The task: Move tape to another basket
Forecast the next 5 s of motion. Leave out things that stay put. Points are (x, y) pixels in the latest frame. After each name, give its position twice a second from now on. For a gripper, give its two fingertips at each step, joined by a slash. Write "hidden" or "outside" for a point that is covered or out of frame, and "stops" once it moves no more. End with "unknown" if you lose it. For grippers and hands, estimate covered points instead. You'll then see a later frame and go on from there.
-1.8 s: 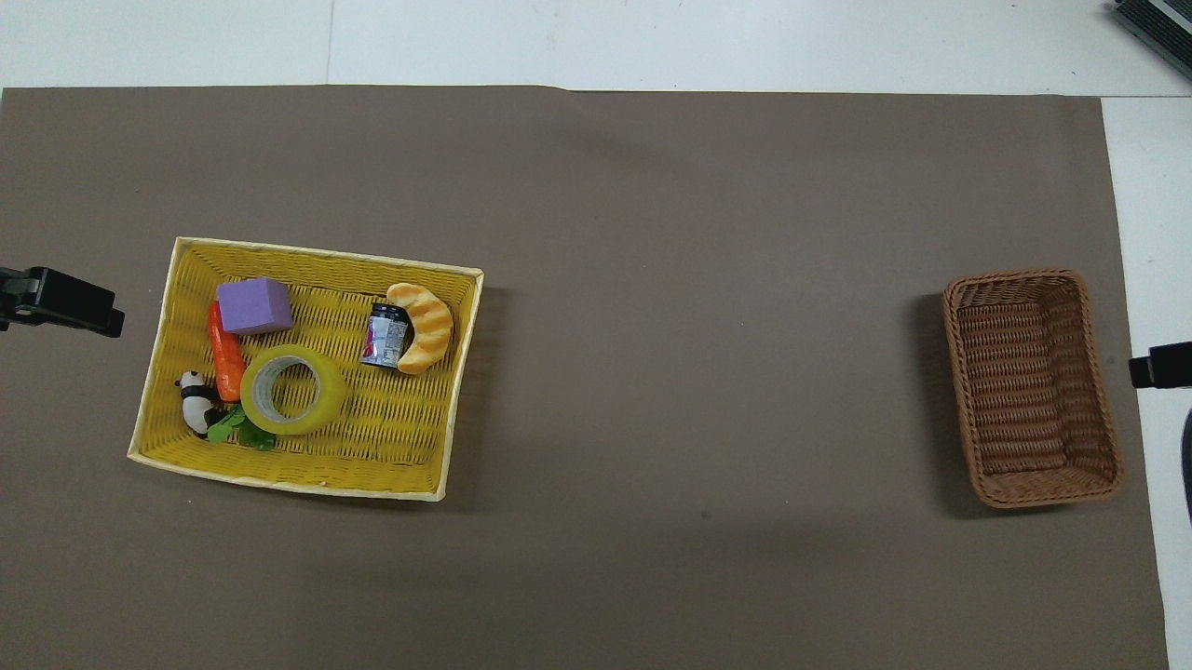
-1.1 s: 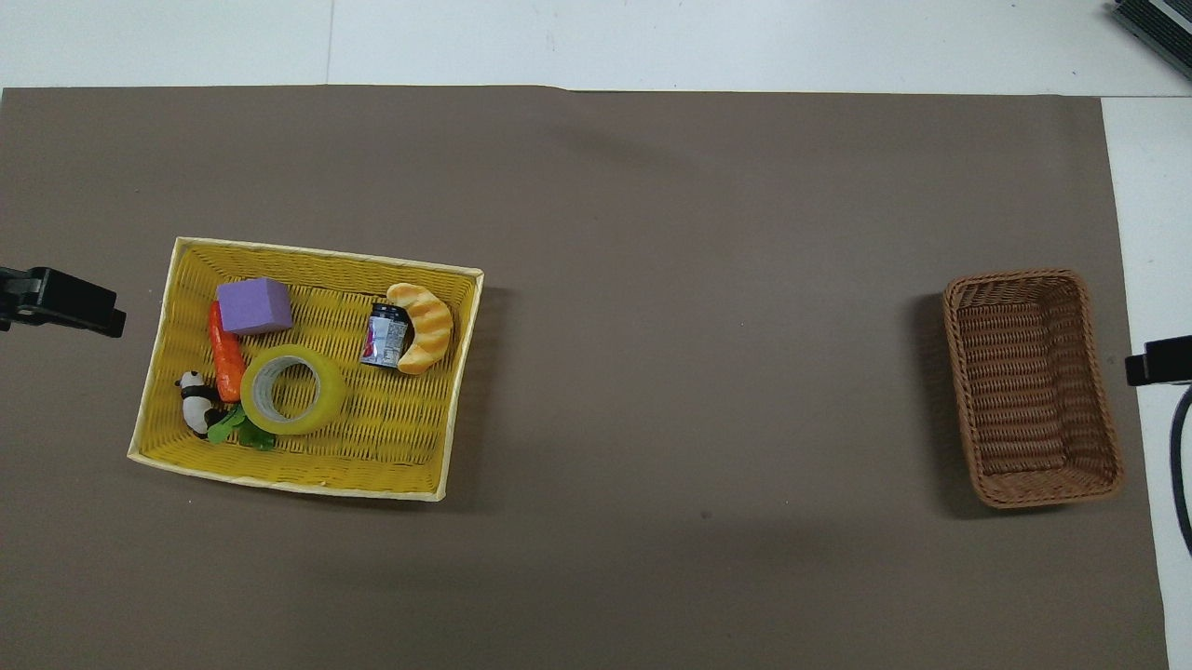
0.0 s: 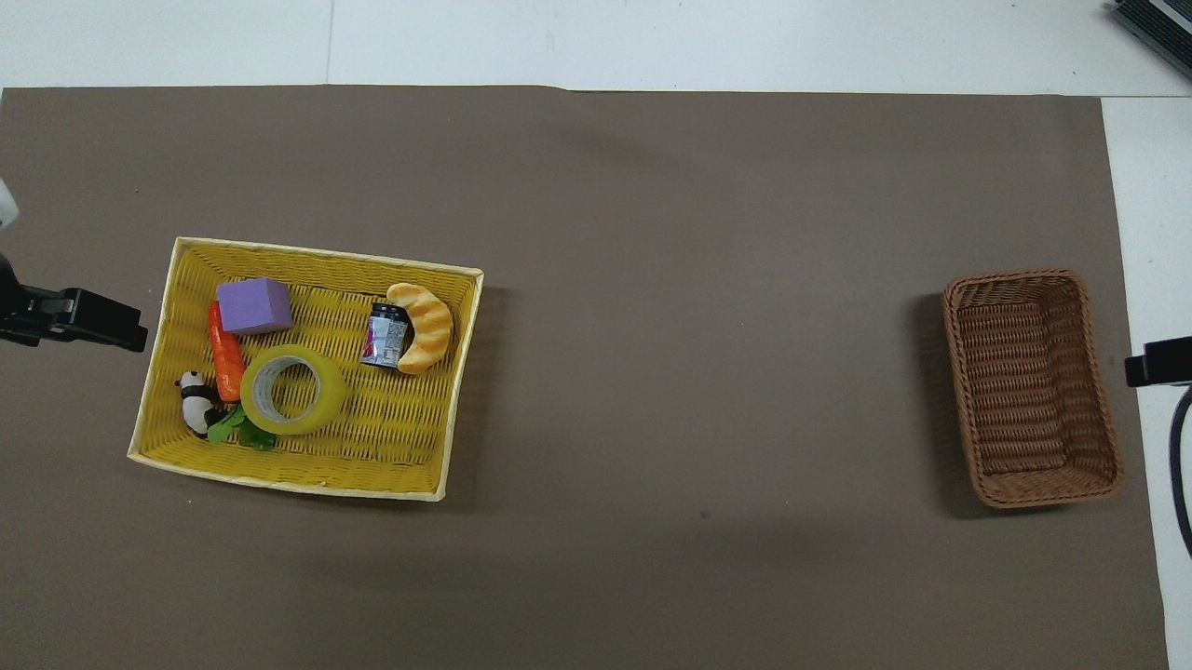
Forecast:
yellow tape roll: (292, 389) (292, 389) (292, 389) (292, 389) (292, 389) (293, 389) (295, 389) (303, 383) (302, 377) (224, 319) (216, 303)
robot's left gripper: (131, 336)/(30, 331) (167, 348)/(74, 345) (194, 351)/(107, 350) (235, 364)/(156, 363) (277, 366)/(210, 364) (284, 373)/(247, 371) (288, 377)/(252, 375) (281, 380)/(265, 379) (259, 355)/(242, 355) (191, 313)/(172, 314) (184, 308)/(164, 309)
robot's right gripper: outside/(1133, 375) outside/(1133, 377) outside/(1134, 378) outside/(1134, 378) outside/(1135, 378) outside/(1135, 378) outside/(1136, 378) outside/(1137, 379) outside/(1133, 384) outside/(1099, 399) (1019, 366)/(926, 367)

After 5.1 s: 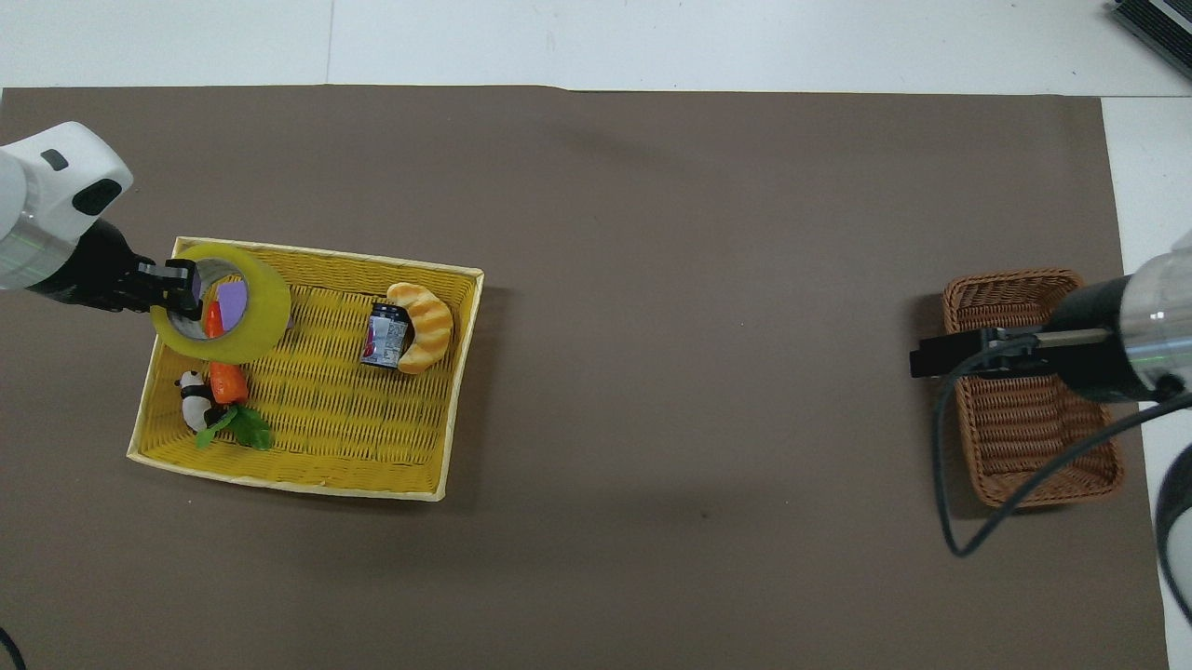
yellow tape roll: (220, 303) (363, 320) (511, 362) (581, 400) (578, 374) (577, 355) (582, 351) (617, 353) (776, 348) (955, 380) (1043, 412)
robot's left gripper: (200, 308)/(181, 309) (355, 330)/(335, 332) (479, 364)/(460, 364) (552, 396)/(534, 395) (541, 368)/(524, 369) (551, 357)/(534, 358) (564, 350)/(516, 353) (492, 300)/(423, 319) (348, 297)/(273, 316) (200, 317)/(113, 320) (118, 333)/(13, 332)
robot's right gripper: (981, 365)/(888, 366) (805, 373)/(722, 346) (653, 389)/(577, 351) (642, 392)/(569, 350) (645, 394)/(573, 352) (619, 391)/(583, 369) (613, 380)/(603, 373) (619, 378)/(613, 374) (794, 356)/(787, 354) (989, 390)/(984, 390) (1067, 415)/(1063, 416)

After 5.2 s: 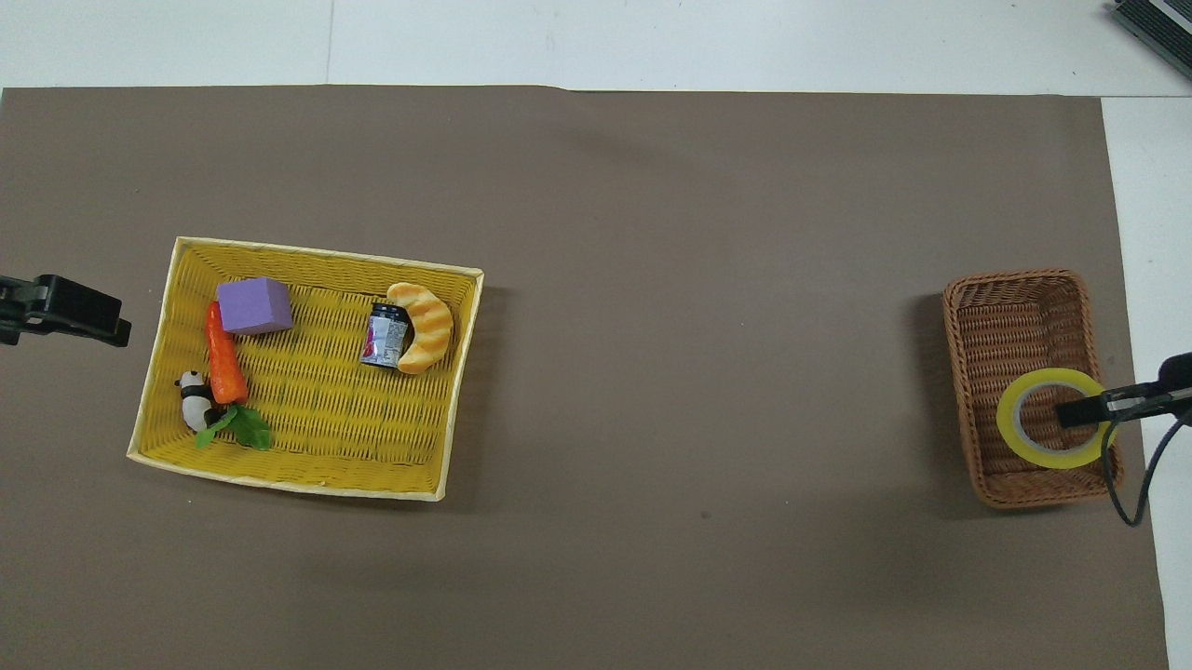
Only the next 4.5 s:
robot's right gripper: (1056, 417)/(1051, 417) (1052, 417)/(1035, 419) (1091, 394)/(1038, 400) (1088, 315)/(1020, 321) (1086, 319)/(1003, 308) outside/(1104, 315) outside/(1152, 366) outside/(1156, 378) outside/(1153, 362) outside/(1130, 351)

